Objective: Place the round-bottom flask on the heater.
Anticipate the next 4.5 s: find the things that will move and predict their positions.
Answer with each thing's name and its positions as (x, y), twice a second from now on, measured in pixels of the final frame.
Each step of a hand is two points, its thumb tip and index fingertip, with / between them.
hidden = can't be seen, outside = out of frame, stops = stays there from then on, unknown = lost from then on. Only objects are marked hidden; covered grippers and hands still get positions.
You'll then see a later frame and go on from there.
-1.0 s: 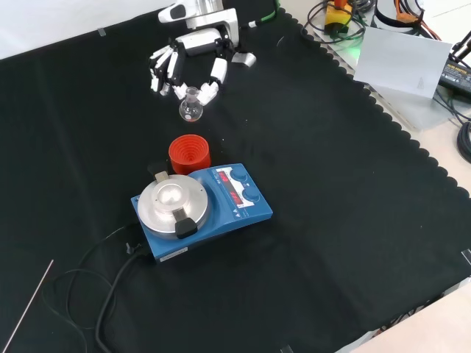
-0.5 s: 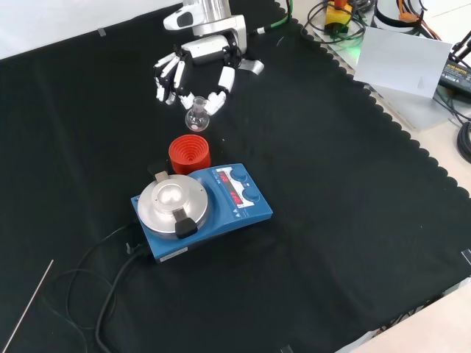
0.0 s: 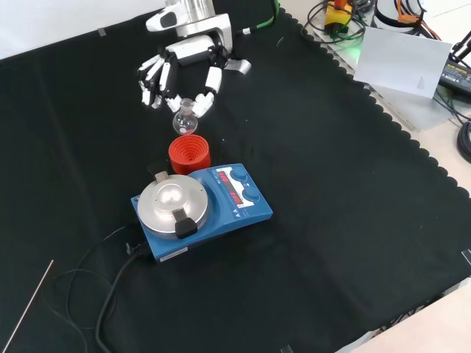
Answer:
clear glass round-bottom flask: (185, 119) (175, 137) (175, 153) (174, 167) (173, 177) (172, 183) (171, 190) stops
white five-fingered robot hand: (196, 112)/(177, 108) (186, 129)/(166, 126) (186, 145)/(165, 144) (185, 160)/(164, 159) (183, 169)/(163, 169) (184, 176)/(163, 175) (184, 182)/(163, 181) (181, 181)/(153, 183) (179, 181)/(144, 184) (177, 180)/(138, 185)

